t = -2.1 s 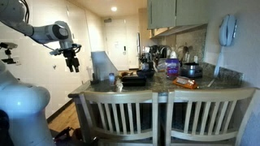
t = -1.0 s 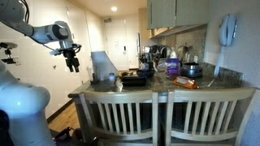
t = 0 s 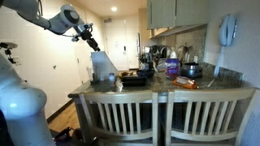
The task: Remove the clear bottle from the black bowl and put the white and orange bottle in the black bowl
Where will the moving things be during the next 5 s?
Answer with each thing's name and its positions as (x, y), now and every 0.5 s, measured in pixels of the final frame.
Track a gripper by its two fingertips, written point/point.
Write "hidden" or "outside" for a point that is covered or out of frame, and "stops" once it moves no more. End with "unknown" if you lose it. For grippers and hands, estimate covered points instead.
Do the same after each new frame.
gripper: (99, 50)/(96, 51) (101, 49)/(98, 49) (126, 50)/(125, 49) (123, 51)/(121, 50) (125, 53)/(123, 50) (137, 53)/(135, 50) (141, 55)/(140, 52) (143, 60)/(142, 57) (143, 59)/(142, 56) stops

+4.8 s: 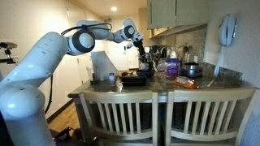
gripper: (145, 58)/(144, 54) (144, 64)/(144, 60) (144, 63)/(144, 59) (146, 63)/(147, 59) (147, 63)/(147, 60) (147, 62)/(148, 61) (147, 63)/(147, 61) (147, 63)/(147, 61) (145, 63)/(146, 59) stops

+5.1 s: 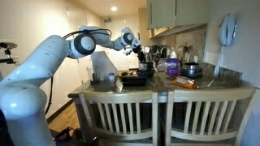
clear bottle with black cap: (143, 67) (143, 67) (143, 58) (142, 49) (141, 51) (140, 56) (139, 60) (140, 62) (138, 60) (135, 65) (125, 77)
gripper: (145, 63)/(145, 60) (145, 63)/(146, 61) (148, 53)/(148, 51) (144, 40)/(145, 39) (141, 43)/(142, 42) (139, 53)/(139, 53) (143, 52)/(144, 51) (142, 54)/(142, 53) (142, 52)/(140, 51) (141, 57)/(139, 56) (134, 80)/(133, 78)

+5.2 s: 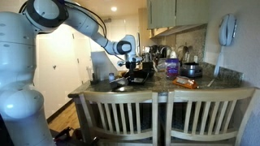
gripper: (133, 84)/(132, 82) (133, 86)/(132, 83) (133, 85)/(132, 82) (138, 74)/(137, 70) (137, 70)/(136, 66) (128, 75)/(126, 70) (127, 75)/(125, 72) (126, 73)/(124, 71) (120, 74)/(118, 73) (117, 75)/(114, 74) (113, 75)/(110, 74)

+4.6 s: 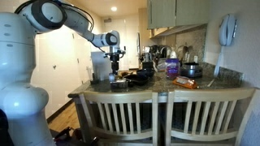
white and orange bottle: (112, 79) (112, 79) (112, 79) (112, 79) (112, 79) (112, 79) (112, 79) (115, 77) (121, 75) (127, 73) (132, 69)
black rectangular tray: (136, 79) (136, 79) (136, 79) (136, 79) (136, 79) (136, 79) (136, 79) (137, 80) (140, 81) (142, 81) (143, 82)
gripper: (117, 75)/(114, 74) (113, 75)/(109, 74) (114, 76)/(112, 76) (116, 79)/(115, 79) (116, 78)/(115, 77) (113, 76)/(110, 75) (114, 77)/(111, 76) (114, 79)/(112, 79) (118, 77)/(117, 77) (128, 71)/(127, 70) (134, 68)/(132, 66)

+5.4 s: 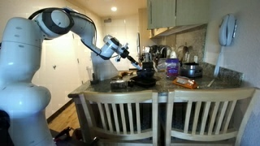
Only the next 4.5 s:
white and orange bottle: (137, 66) (142, 62) (142, 60) (138, 64) (138, 71) (139, 72) (141, 72) (143, 73) stops
black rectangular tray: (143, 82) (143, 82) (143, 82) (143, 81) (145, 81) (146, 80) (147, 79) stops
gripper: (137, 64)/(136, 64) (143, 61)/(141, 59) (144, 58)/(142, 55) (140, 66)/(138, 64) (139, 71)/(138, 71) (139, 72)/(138, 71) (144, 73)/(142, 74) (149, 81)/(150, 82) (152, 81)/(151, 82) (152, 81)/(151, 82)

